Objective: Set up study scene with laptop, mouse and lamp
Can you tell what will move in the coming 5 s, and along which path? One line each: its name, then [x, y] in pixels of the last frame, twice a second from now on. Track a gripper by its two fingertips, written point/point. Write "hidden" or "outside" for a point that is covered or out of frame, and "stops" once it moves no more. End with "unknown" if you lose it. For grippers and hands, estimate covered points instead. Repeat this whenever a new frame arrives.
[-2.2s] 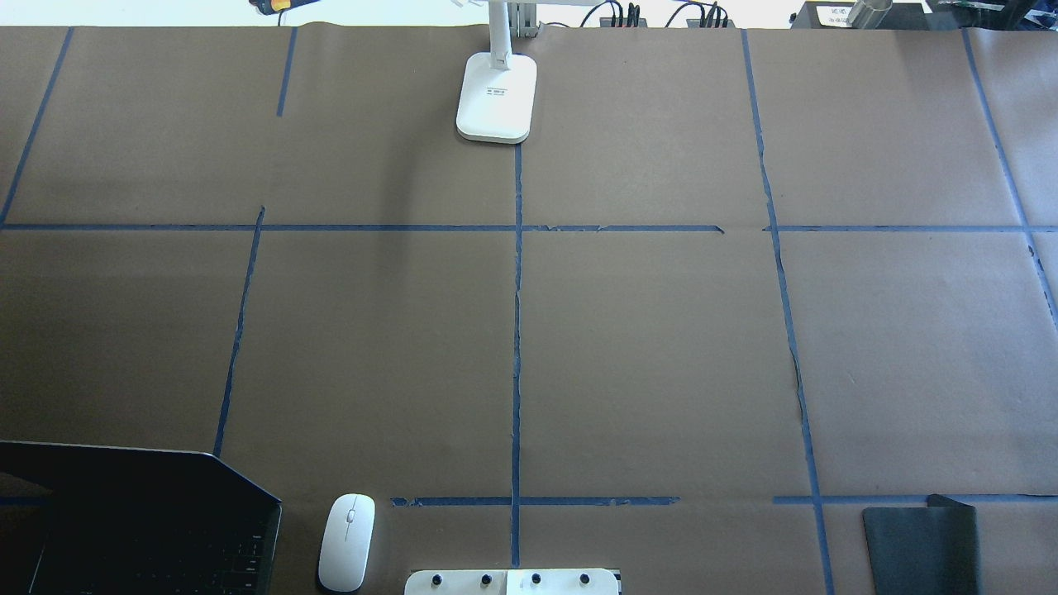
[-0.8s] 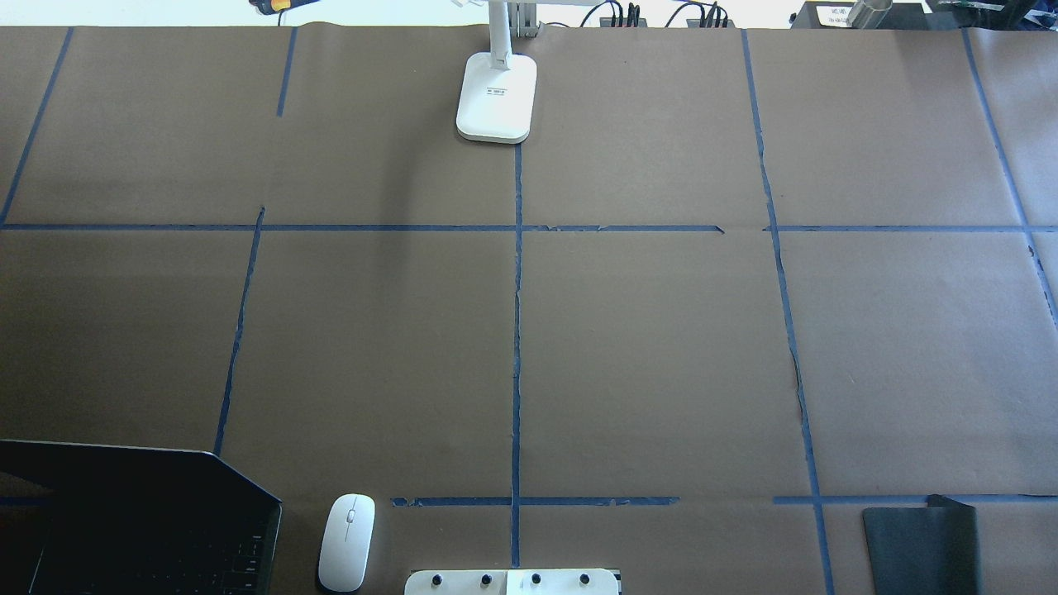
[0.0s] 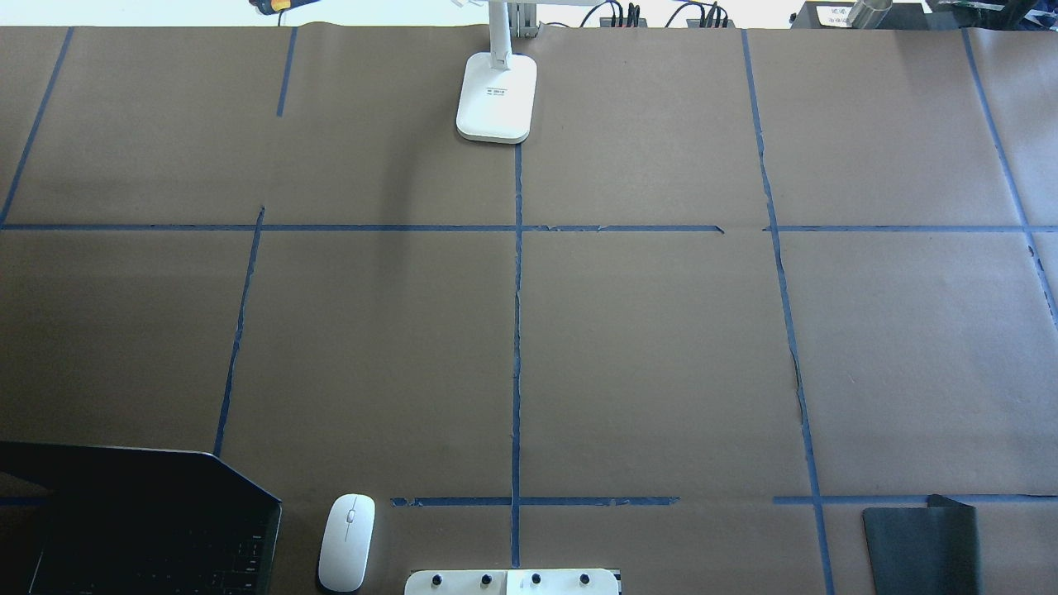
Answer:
gray open laptop: [141, 534] [141, 534] [141, 534] [141, 534] [141, 534] [141, 534] [142, 531] [147, 518] [153, 496] [169, 444] [217, 352]
robot's left gripper: outside outside [19, 244]/[30, 307] [79, 342]/[73, 419] [89, 389]/[73, 472] [93, 417]/[74, 497] [98, 436]/[87, 481] [89, 436]/[87, 440] [80, 405]/[78, 409] [93, 348]/[91, 352] [145, 256]/[145, 260]

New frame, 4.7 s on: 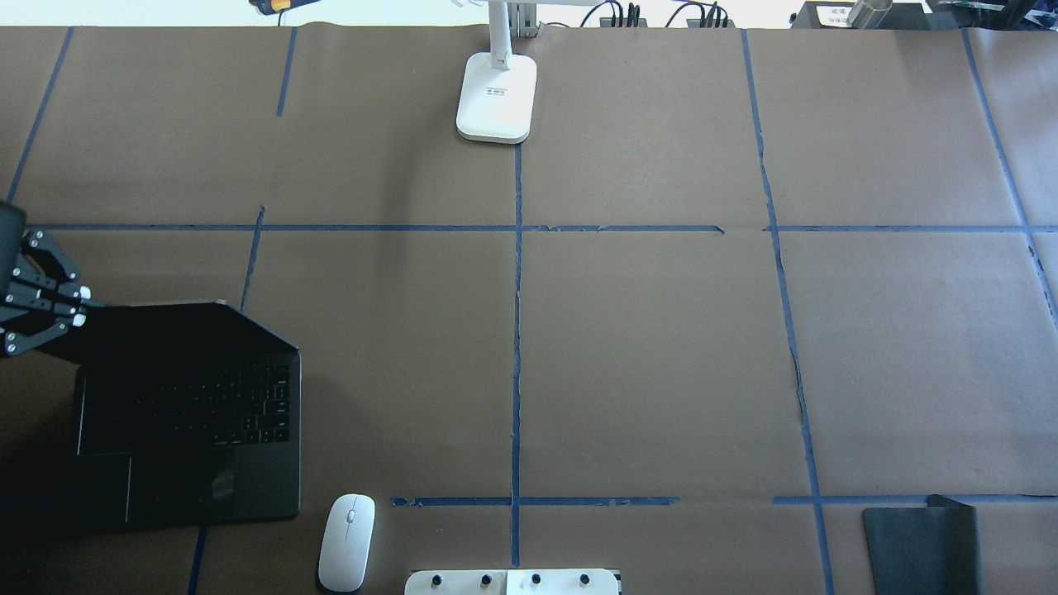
gray open laptop: [179, 413] [236, 322] [316, 258] [382, 220] [408, 206] [415, 195] stops
robot's left gripper: [107, 317]/[106, 322] [176, 225]/[175, 229] [292, 154]/[292, 158] [377, 124]/[377, 128] [414, 108]/[414, 111] [411, 102]/[410, 111] [392, 96]/[390, 127] [283, 134]/[280, 180] [155, 160]/[161, 227] [11, 206]/[48, 255] outside

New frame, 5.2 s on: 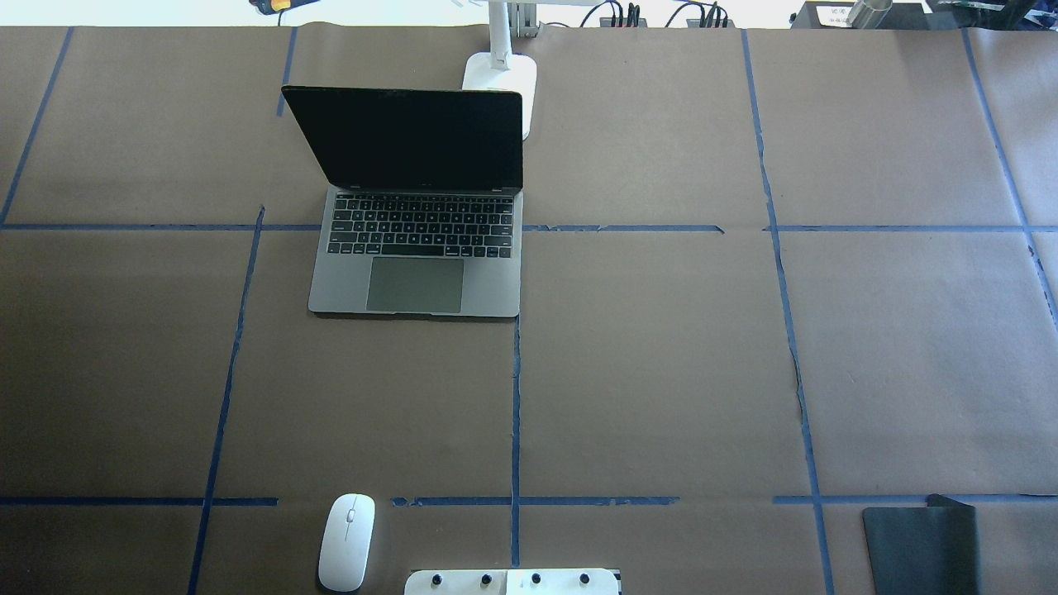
dark mouse pad: [922, 552] [922, 552] [922, 552] [922, 552] [922, 552] [922, 552] [926, 552] [919, 548] [892, 524] [826, 459] [719, 377]
robot's right gripper: outside [1000, 357]/outside [929, 416]/[989, 422] [937, 490]/[1001, 493] [941, 526]/[1004, 527] [932, 540]/[991, 541] [938, 538]/[976, 539] [945, 534]/[946, 534] [918, 506]/[920, 506] [860, 432]/[862, 433] [746, 343]/[748, 344]

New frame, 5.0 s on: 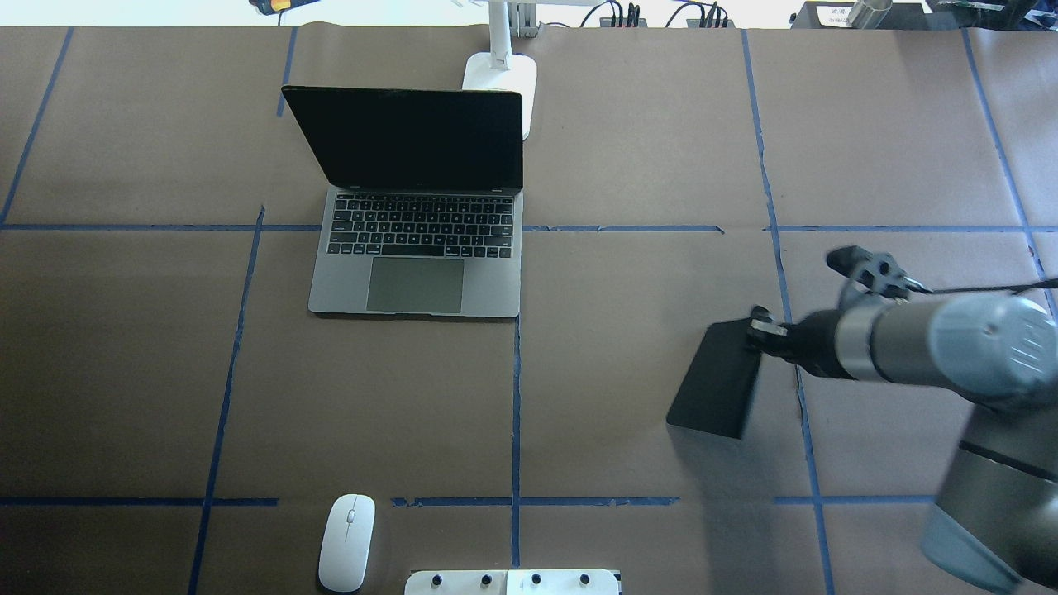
dark mouse pad: [719, 377] [610, 293] [565, 248] [567, 254] [587, 263] stops
robot's left gripper: outside outside outside outside outside outside [24, 259]/[77, 285] [105, 314]/[166, 339] [203, 426]/[271, 450] [282, 527]/[350, 548] [313, 537]/[380, 555]
robot's right gripper: [746, 343]/[748, 344] [640, 256]/[641, 257] [591, 211]/[592, 212] [590, 220]/[600, 223] [624, 229]/[675, 237] [698, 236]/[766, 230] [849, 243]/[920, 223] outside outside outside outside

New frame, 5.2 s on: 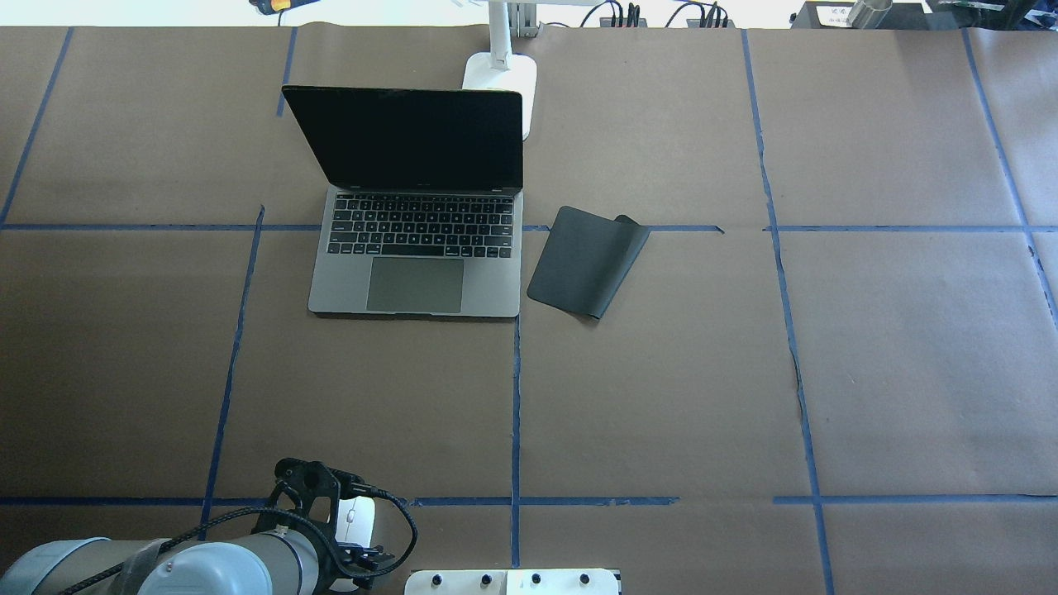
white computer mouse: [347, 542] [347, 542] [347, 542] [350, 539] [355, 535] [360, 531] [410, 469] [490, 395] [582, 317] [630, 273] [613, 263]
robot's left gripper: [313, 537]/[379, 555] [317, 540]/[383, 557] [321, 541]/[387, 558] [320, 542]/[379, 557] [331, 544]/[374, 555] [340, 532]/[385, 543] [381, 474]/[428, 483] [469, 398]/[516, 404] [560, 320]/[604, 323] [607, 278]/[647, 278] [593, 266]/[632, 266]

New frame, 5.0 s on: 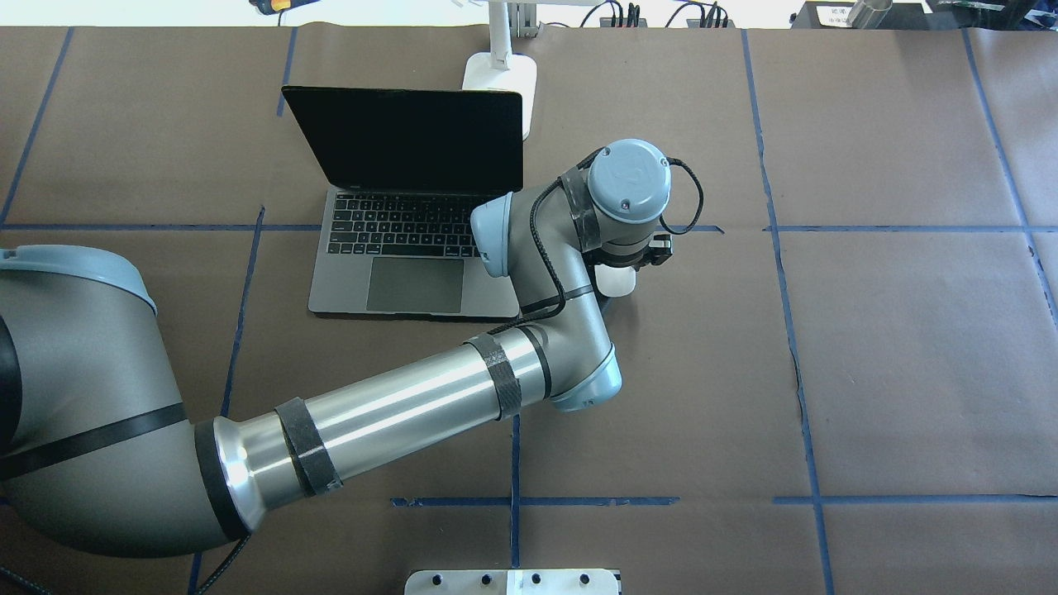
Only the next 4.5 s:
robot's left gripper: [593, 266]/[632, 266] [581, 260]/[639, 260] [568, 265]/[628, 264] [469, 297]/[532, 304] [310, 304]/[373, 328] [128, 272]/[191, 302] outside outside outside outside

